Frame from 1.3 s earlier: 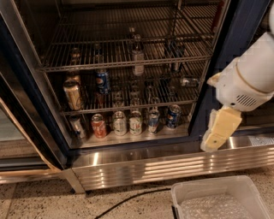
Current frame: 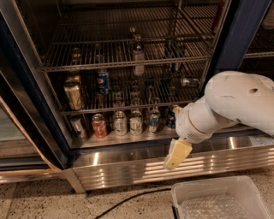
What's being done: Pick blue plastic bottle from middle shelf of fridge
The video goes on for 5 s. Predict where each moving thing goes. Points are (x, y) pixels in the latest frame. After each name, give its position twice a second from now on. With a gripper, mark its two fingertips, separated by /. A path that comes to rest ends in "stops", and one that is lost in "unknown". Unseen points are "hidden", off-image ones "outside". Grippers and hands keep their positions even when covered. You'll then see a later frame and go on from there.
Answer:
yellow two-finger gripper: (167, 167)/(173, 109) (160, 153)/(174, 102) (158, 142)/(179, 97) (160, 135)/(183, 94) (156, 130)/(181, 89) (149, 118)/(177, 78) (144, 103)/(176, 66) (140, 93)/(175, 59) (136, 89)/(171, 56) (133, 88)/(169, 54) (130, 84)/(165, 52)

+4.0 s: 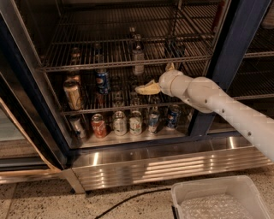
yellow two-finger gripper: (136, 89)/(171, 56) (133, 88)/(169, 54) (130, 84)/(165, 52) (127, 78)/(162, 49) (126, 74)/(161, 46) (125, 72)/(159, 45) (123, 71)/(157, 44) (122, 68)/(154, 44) (123, 67)/(152, 44) (125, 66)/(149, 45) (131, 62)/(144, 49)

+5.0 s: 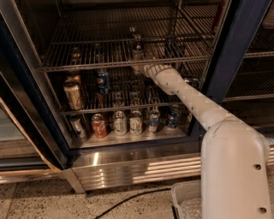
blue-labelled plastic bottle with white cap: (138, 57) (138, 57) (138, 57) (138, 57) (139, 55) (139, 55) (140, 55) (142, 54) (143, 55) (143, 56) (143, 58)
yellow two-finger gripper: (131, 62)/(144, 49) (131, 61)/(143, 50) (131, 61)/(143, 50) (131, 61)/(143, 49) (132, 56)/(145, 45) (132, 56)/(145, 45) (133, 56)/(146, 44) (135, 57)/(149, 44) (136, 58)/(150, 44) (135, 59)/(149, 44) (134, 60)/(149, 45)

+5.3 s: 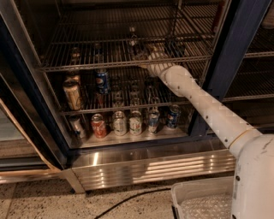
blue-labelled plastic bottle with white cap: (143, 59) (142, 61) (142, 68) (143, 71) (143, 73) (143, 75) (140, 78) (137, 78) (137, 79) (138, 80) (139, 83)
yellow two-finger gripper: (134, 61)/(148, 46) (133, 63)/(147, 48) (131, 67)/(146, 53) (133, 69)/(146, 57) (133, 70)/(146, 58) (132, 72)/(145, 61) (128, 74)/(143, 63) (126, 75)/(141, 63) (126, 75)/(140, 63) (126, 76)/(141, 63) (126, 80)/(140, 65)

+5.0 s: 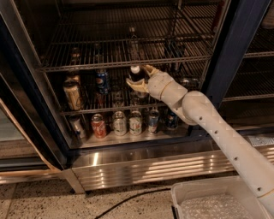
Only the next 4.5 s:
blue-labelled plastic bottle with white cap: (139, 83) (137, 88) (136, 88) (136, 85) (137, 84) (136, 93) (137, 109) (138, 116) (141, 107) (144, 97)
yellow two-finger gripper: (126, 80)/(140, 65) (125, 86)/(137, 71) (124, 86)/(136, 70) (124, 83)/(137, 66) (124, 83)/(137, 65) (124, 91)/(137, 72) (125, 108)/(137, 88) (126, 115)/(136, 92) (131, 106)/(137, 82) (135, 97)/(139, 72)

